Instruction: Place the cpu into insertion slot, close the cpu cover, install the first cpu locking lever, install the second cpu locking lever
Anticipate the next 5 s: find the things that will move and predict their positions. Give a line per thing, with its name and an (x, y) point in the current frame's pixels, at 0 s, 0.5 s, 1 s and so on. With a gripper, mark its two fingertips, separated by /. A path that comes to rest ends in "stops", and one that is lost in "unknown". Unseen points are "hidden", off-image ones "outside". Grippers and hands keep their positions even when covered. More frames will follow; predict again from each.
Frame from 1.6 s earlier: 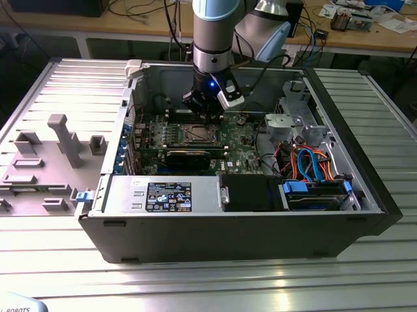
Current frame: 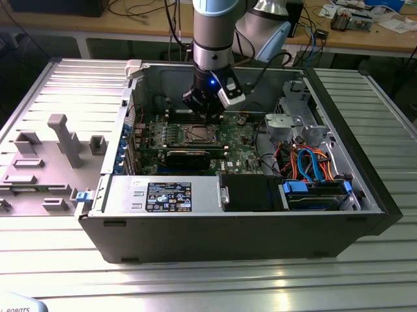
metal cpu locking lever: (214, 135) (214, 135) (214, 135) (214, 135) (214, 135) (214, 135) (213, 135) (213, 135) (213, 135) (209, 136) (205, 137)
gripper: (208, 124)/(207, 124) (208, 127)/(208, 127) (208, 127)/(208, 127) (209, 131)/(208, 131) (209, 132)/(209, 132) (209, 125)/(209, 125) (208, 128)/(208, 128) (208, 130)/(207, 130) (208, 130)/(207, 130) (206, 132)/(206, 132) (196, 135)/(196, 135)

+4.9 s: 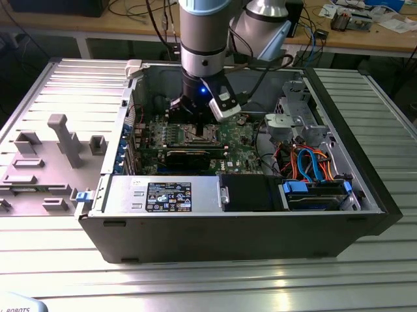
metal cpu locking lever: (206, 136) (204, 138) (202, 140) (201, 140) (201, 140) (199, 142) (199, 143) stops
gripper: (198, 134)/(198, 134) (194, 139)/(194, 139) (193, 140)/(193, 140) (193, 140)/(193, 140) (193, 141)/(193, 141) (190, 141)/(189, 141) (188, 144)/(188, 144) (185, 145)/(185, 145) stops

